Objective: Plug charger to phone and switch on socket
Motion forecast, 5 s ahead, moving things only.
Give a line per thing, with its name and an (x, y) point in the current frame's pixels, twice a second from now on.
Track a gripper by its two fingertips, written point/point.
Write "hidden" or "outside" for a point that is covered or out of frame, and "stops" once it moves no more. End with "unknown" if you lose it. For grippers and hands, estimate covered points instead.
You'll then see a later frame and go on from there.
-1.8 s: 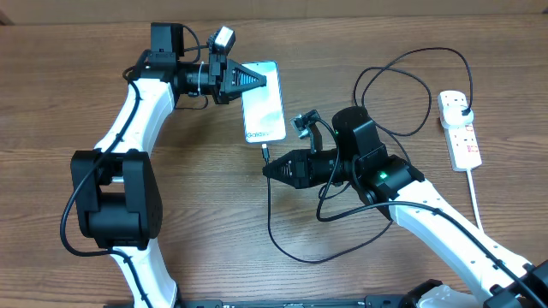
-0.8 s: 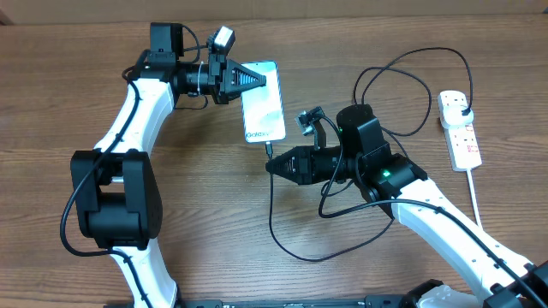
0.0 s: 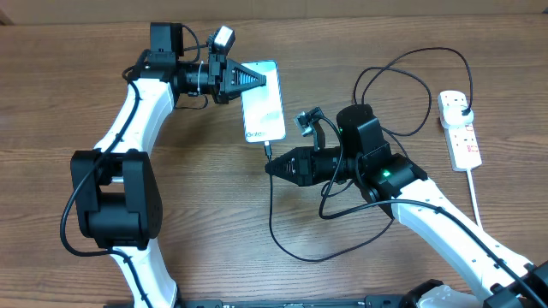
Galaxy smartphone: (263, 102) (263, 101) (263, 101) (263, 101) (264, 102) (266, 103) (268, 104) (265, 112) (256, 127) (247, 143) (243, 151)
black charger cable plug: (268, 149) (268, 148) (268, 148) (267, 147) (268, 147) (270, 147) (272, 150) (269, 157) (259, 170) (246, 186) (243, 192)
robot's left gripper: (265, 80)/(265, 79) (265, 80)/(265, 79) (265, 80)/(265, 79) (264, 79)/(264, 79) (265, 80)/(265, 79) (268, 81)/(268, 81) (271, 83)/(271, 82) (266, 84)/(266, 84) (257, 122)/(257, 122) (250, 131)/(250, 131) (247, 127)/(247, 127)
robot's right gripper: (269, 168)/(269, 168) (268, 167)/(268, 167) (269, 166)/(269, 166) (268, 163)/(268, 163) (268, 163)/(268, 163) (271, 161)/(271, 161) (273, 163)/(277, 163) (291, 157)/(302, 160) (300, 154)/(314, 158) stops

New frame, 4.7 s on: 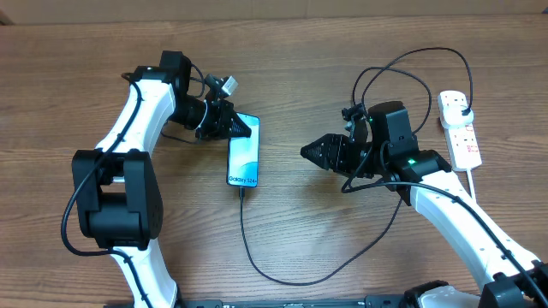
robot's left gripper: (249, 132)/(249, 132) (248, 126)/(248, 126) (247, 141)/(247, 140) (243, 143)/(250, 139) (240, 146)/(248, 141) (234, 147)/(245, 142) (223, 148)/(240, 141) (205, 132)/(226, 126) (197, 96)/(222, 91) (190, 99)/(229, 91) (181, 99)/(222, 92)
robot's right gripper: (304, 152)/(318, 157) (303, 153)/(318, 157) (304, 152)/(319, 157) (304, 152)/(320, 156) (304, 152)/(320, 157) (304, 152)/(320, 157) (306, 154)/(321, 159) (307, 154)/(323, 159) (308, 155)/(324, 160) (325, 162)/(335, 166) (407, 144)/(407, 144)

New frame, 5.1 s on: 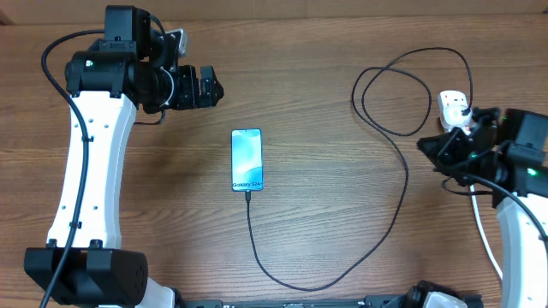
robot's right gripper: (419, 144)/(419, 144) (465, 134)/(465, 134) (475, 127)/(475, 127) (496, 131)/(496, 131) (492, 128)/(492, 128) (482, 122)/(482, 122) (475, 126)/(475, 126) stops

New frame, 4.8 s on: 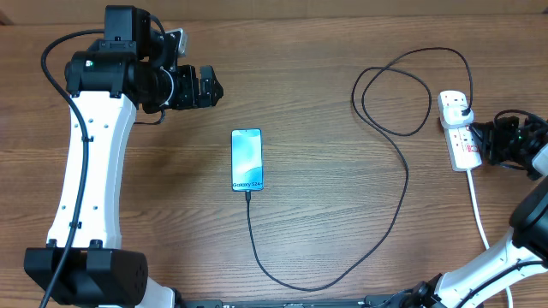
robot's right gripper: (472, 127)/(472, 127) (471, 126)/(471, 126) (470, 127)/(470, 127) (469, 126)/(469, 126) (469, 127)/(469, 127) (468, 127)/(468, 127) (467, 128)/(467, 128) (447, 131)/(447, 131) (489, 130)/(489, 130) (460, 131)/(461, 132) (421, 186)/(465, 200)

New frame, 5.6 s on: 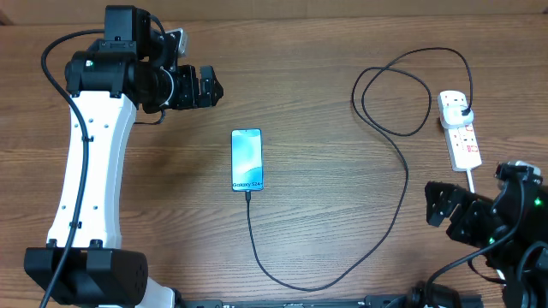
robot's left gripper: (180, 98)/(221, 92) (180, 98)/(221, 92) (180, 98)/(221, 92) (180, 99)/(221, 92) (180, 99)/(221, 92) (179, 99)/(220, 92) (160, 104)/(205, 103) (166, 140)/(212, 156) (170, 172)/(213, 188) (166, 174)/(211, 189) (166, 174)/(211, 189)
robot's right gripper: (430, 185)/(478, 200) (398, 155)/(448, 149) (384, 173)/(428, 167) (388, 173)/(432, 170) stops

